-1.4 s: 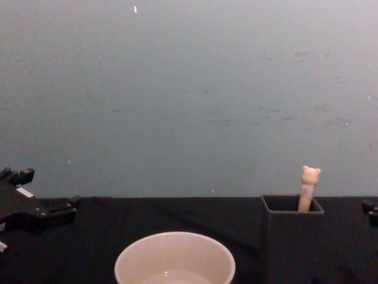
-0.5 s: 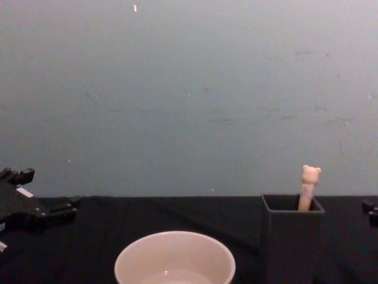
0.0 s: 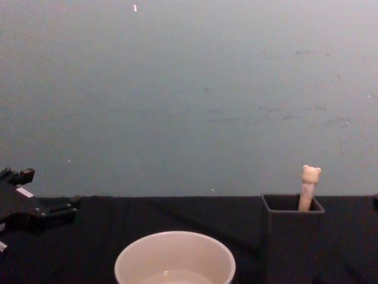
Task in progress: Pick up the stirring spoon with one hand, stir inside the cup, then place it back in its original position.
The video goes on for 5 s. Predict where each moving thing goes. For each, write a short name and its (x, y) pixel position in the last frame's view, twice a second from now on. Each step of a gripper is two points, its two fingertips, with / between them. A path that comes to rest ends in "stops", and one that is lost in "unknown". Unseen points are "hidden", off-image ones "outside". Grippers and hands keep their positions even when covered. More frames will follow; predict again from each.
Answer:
spoon with bear-shaped handle: (300, 231) (300, 231) (300, 231) (300, 231) (300, 231) (300, 231) (300, 231) (300, 231) (300, 231) (303, 231) (302, 216)
robot's right gripper: outside outside (330, 203)/(366, 184) (301, 189)/(336, 176) (289, 187)/(324, 175) (284, 183)/(319, 172) (284, 183)/(319, 172) (285, 182)/(317, 173) (294, 179)/(309, 175) (299, 178)/(307, 176) (298, 171)/(306, 169)

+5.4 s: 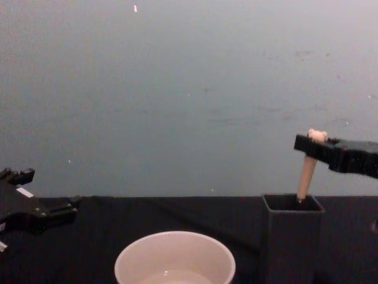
spoon with bear-shaped handle: (301, 201) (273, 173) (246, 146) (219, 171) (190, 221) (165, 231) (190, 224) (204, 222) (179, 237) (165, 246) (191, 232)
robot's right gripper: (302, 142)/(310, 141) (308, 80)/(316, 80) (264, 55)/(272, 55) (214, 111)/(222, 109) (183, 155)/(191, 150) (155, 169)/(164, 165) (174, 152)/(182, 148) (204, 165)/(212, 161) (173, 186)/(181, 182) (155, 185)/(164, 181) (190, 172)/(198, 169)

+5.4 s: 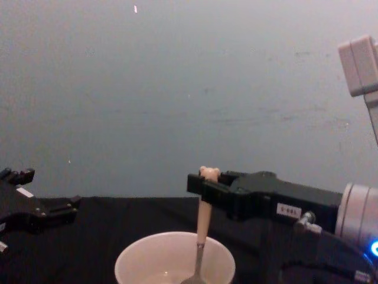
spoon with bear-shaped handle: (201, 244) (192, 238) (182, 231) (184, 244) (184, 251) (177, 233) (188, 218) (203, 204) (236, 156) (281, 112) (299, 140)
robot's right gripper: (194, 182)/(202, 178) (159, 196)/(168, 192) (179, 177)/(187, 174) (204, 172)/(213, 170) (170, 192)/(179, 189) (162, 178)/(171, 175) (192, 177)/(200, 174) (201, 148)/(210, 146) (229, 93)/(238, 94) (290, 56)/(299, 57) (309, 80)/(317, 81)

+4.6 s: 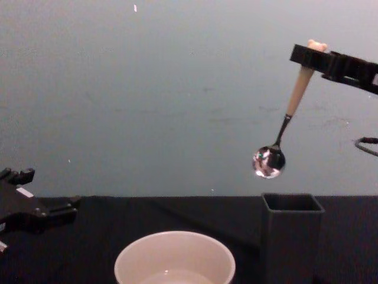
spoon with bear-shaped handle: (290, 112) (301, 147) (302, 195) (298, 220) (298, 218) (301, 231) stops
robot's right gripper: (299, 55)/(308, 57) (307, 89)/(316, 90) (302, 138)/(311, 138) (297, 167)/(305, 167) (297, 166)/(305, 165) (289, 165)/(310, 163) (283, 157)/(320, 154) (336, 119)/outside (357, 199)/outside (356, 196)/outside (356, 194)/outside

